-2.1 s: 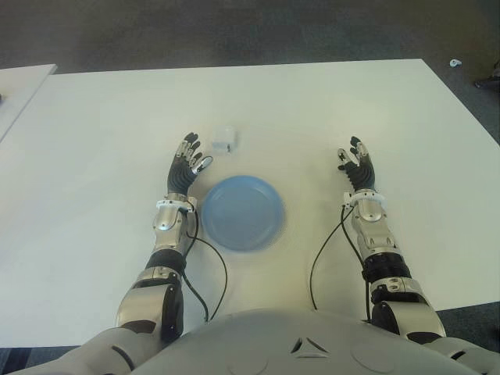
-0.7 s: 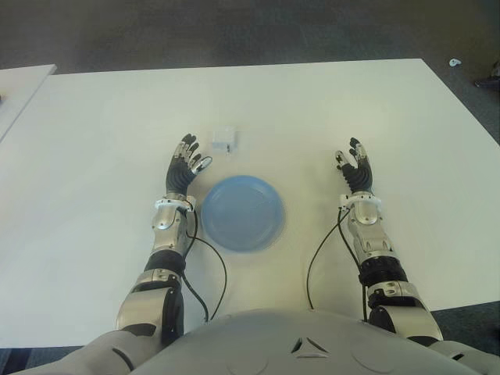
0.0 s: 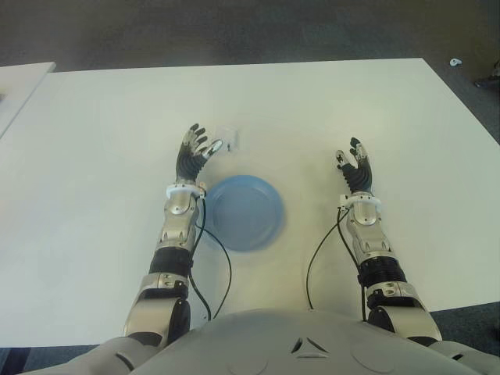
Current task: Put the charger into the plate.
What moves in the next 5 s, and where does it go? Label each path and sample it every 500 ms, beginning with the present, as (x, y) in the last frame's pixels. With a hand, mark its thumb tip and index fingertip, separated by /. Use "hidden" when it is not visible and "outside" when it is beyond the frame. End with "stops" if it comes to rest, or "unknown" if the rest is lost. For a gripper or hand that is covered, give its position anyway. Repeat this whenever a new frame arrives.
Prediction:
white charger: (224, 140) (224, 140) (224, 140) (224, 140) (224, 140) (224, 140) (224, 140) (224, 140) (221, 142) (215, 145) (206, 150)
left robot hand: (221, 141)/(197, 125) (226, 111)/(202, 96) (240, 110)/(215, 89) (252, 136)/(246, 102) (249, 159)/(256, 121) (247, 164)/(251, 129) (249, 163)/(249, 131) (250, 159)/(246, 129) (244, 160)/(241, 130) (236, 165)/(234, 134) (225, 173)/(226, 140)

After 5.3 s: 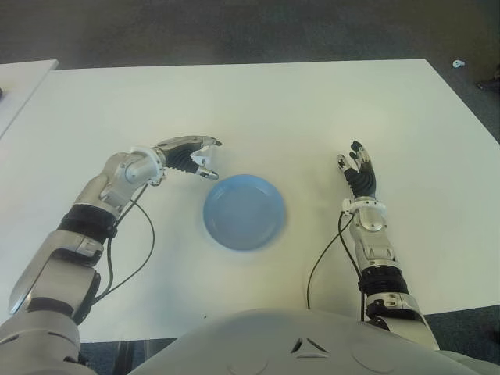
left robot hand: (218, 177)/(221, 144) (214, 181)/(219, 146) (210, 186)/(216, 147) (205, 190)/(214, 149) (214, 173)/(216, 133) (223, 155)/(218, 117) (220, 161)/(213, 128) (218, 164)/(211, 134) (216, 166)/(209, 138) (214, 165)/(206, 138) (212, 165)/(203, 139)

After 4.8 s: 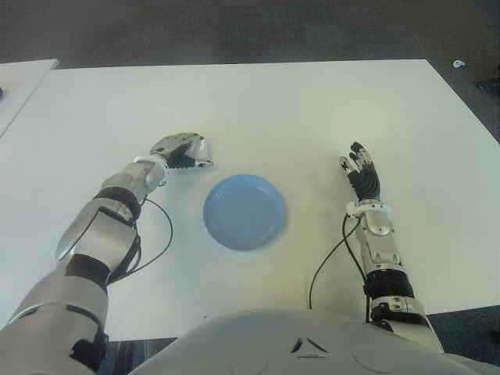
white charger: (197, 153) (193, 156) (187, 159) (183, 160) (183, 160) (182, 159) (180, 157) (178, 154) (179, 150) (179, 146) (190, 125)
left robot hand: (212, 165)/(204, 138) (212, 167)/(200, 140) (206, 171)/(195, 142) (202, 173)/(190, 142) (202, 173)/(191, 142) (202, 171)/(189, 141) (200, 168)/(187, 139) (199, 164)/(185, 137) (203, 158)/(188, 134) (206, 152)/(190, 131) (216, 134)/(203, 110)

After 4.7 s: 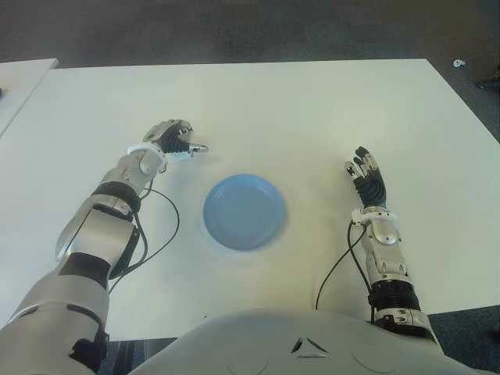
white charger: (180, 145) (197, 112) (210, 130) (218, 148) (224, 170) (231, 194) (236, 197) (234, 193) (239, 197) stops
left robot hand: (208, 149)/(191, 130) (221, 123)/(211, 98) (231, 145)/(227, 116) (236, 166)/(236, 136) (238, 191)/(242, 159) (240, 217)/(249, 183) (245, 221)/(254, 186) (244, 216)/(257, 180) (246, 205)/(262, 160) (241, 191)/(253, 148) (235, 165)/(240, 119)
right robot hand: (348, 162)/(360, 148) (345, 162)/(358, 146) (345, 161)/(358, 146) (345, 160)/(357, 146) (343, 160)/(355, 145) (341, 159)/(353, 144) (337, 158)/(349, 143) (335, 156)/(347, 142) (334, 156)/(347, 141) stops

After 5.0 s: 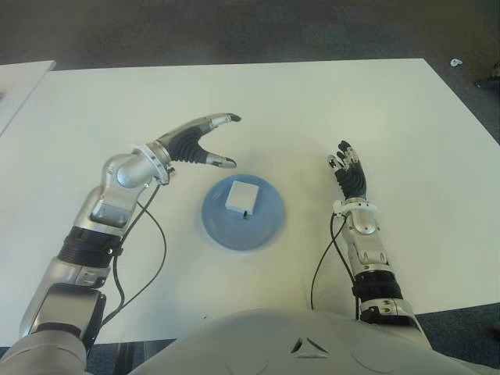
left robot hand: (235, 165)/(240, 119) (222, 161)/(219, 124) (209, 156)/(198, 129) (201, 156)/(188, 135) (198, 159)/(187, 139) (199, 159)/(187, 138) (201, 159)/(188, 137) (205, 159)/(192, 136) (210, 159)/(196, 135) (213, 159)/(199, 135) (214, 160)/(200, 135)
right robot hand: (330, 156)/(343, 141) (330, 156)/(342, 141) (330, 156)/(342, 141) (331, 156)/(341, 142) (332, 157)/(342, 142) (333, 158)/(345, 143) (334, 159)/(346, 145) (337, 159)/(345, 149) (339, 160)/(344, 153) stops

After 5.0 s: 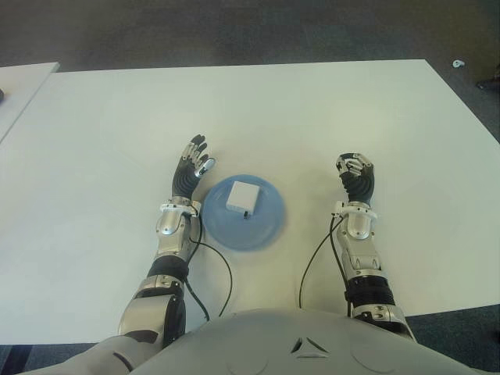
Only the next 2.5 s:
right robot hand: (339, 162)/(341, 156) (339, 162)/(341, 157) (336, 162)/(338, 157) (332, 162)/(334, 155) (328, 162)/(330, 150) (323, 162)/(327, 146)

